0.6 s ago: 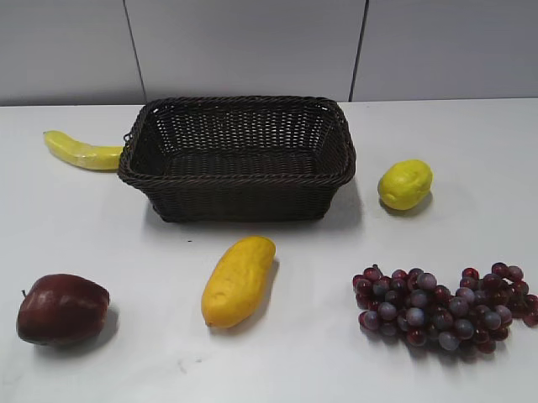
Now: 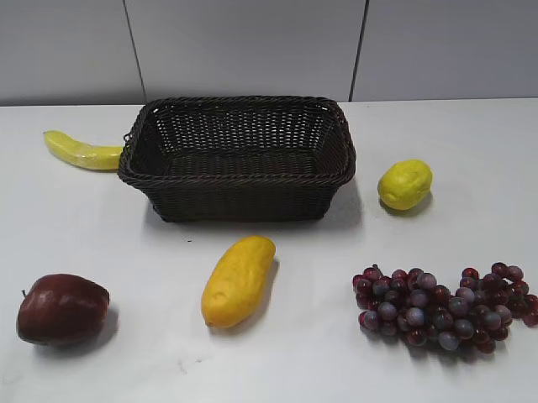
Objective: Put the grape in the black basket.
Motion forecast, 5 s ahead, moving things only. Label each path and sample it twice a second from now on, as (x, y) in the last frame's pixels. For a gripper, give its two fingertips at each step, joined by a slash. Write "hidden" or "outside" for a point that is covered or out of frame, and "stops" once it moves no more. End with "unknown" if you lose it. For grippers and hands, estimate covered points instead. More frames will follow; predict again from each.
bunch of purple grapes: (446, 308) (446, 308) (446, 308) (446, 308) (446, 308) (447, 310) (446, 277) (437, 190) (429, 103) (376, 55) (299, 40)
robot's right gripper: outside outside outside (536, 256)/outside (441, 284)/(485, 265) (427, 330)/(465, 308) (431, 332)/(446, 323) (440, 309)/(450, 303) (437, 110)/(448, 105) outside outside

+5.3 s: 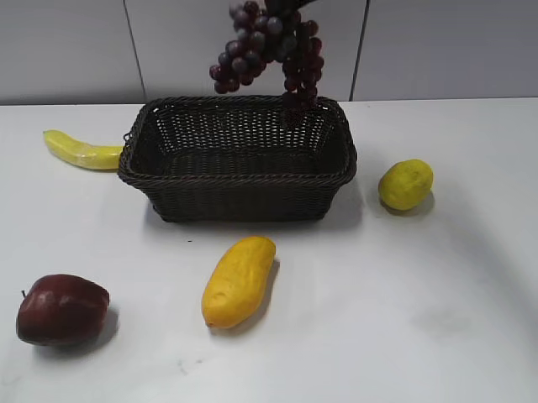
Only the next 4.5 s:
bunch of purple grapes: (269, 55) (271, 108) (272, 147) (268, 154) stops
robot's right gripper: (274, 8)/(282, 8) (261, 103)/(268, 102) (250, 122)/(278, 121) (292, 69)/(325, 62) (425, 4)/(465, 2) (506, 18)/outside outside outside outside outside

